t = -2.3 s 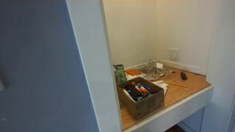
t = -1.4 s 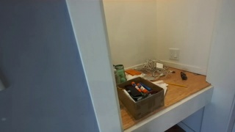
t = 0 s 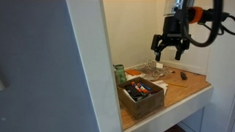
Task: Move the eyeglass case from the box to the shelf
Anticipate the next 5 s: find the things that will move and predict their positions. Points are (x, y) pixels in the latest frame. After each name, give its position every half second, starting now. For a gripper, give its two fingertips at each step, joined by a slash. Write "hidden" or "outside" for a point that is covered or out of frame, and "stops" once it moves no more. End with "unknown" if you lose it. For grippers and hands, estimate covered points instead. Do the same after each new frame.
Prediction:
black eyeglass case: (133, 91) (133, 91) (133, 91) (133, 91) (133, 91) (133, 91) (133, 91) (133, 91) (133, 91) (135, 83) (142, 72)
gripper: (177, 59)/(158, 61) (164, 72)/(147, 72) (162, 73)/(145, 73) (156, 75)/(140, 75) (145, 82)/(130, 81) (141, 87)/(127, 87) (140, 89)/(127, 89) (139, 89)/(126, 90) (137, 90)/(127, 90) (138, 84)/(128, 84) (145, 71)/(135, 71)

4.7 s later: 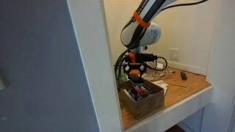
black eyeglass case: (136, 78) (151, 69) (162, 66) (166, 69) (168, 71) (171, 74) (173, 76) (171, 78) stops
gripper: (140, 78)/(129, 78) (154, 68)/(144, 67) (171, 67)/(161, 65) (171, 68)/(161, 66) (174, 75)/(167, 72) (176, 78)/(171, 75) (174, 77)/(172, 73) (171, 79)/(171, 75) (172, 80)/(171, 75) (169, 72)/(166, 67) (165, 61)/(158, 57)

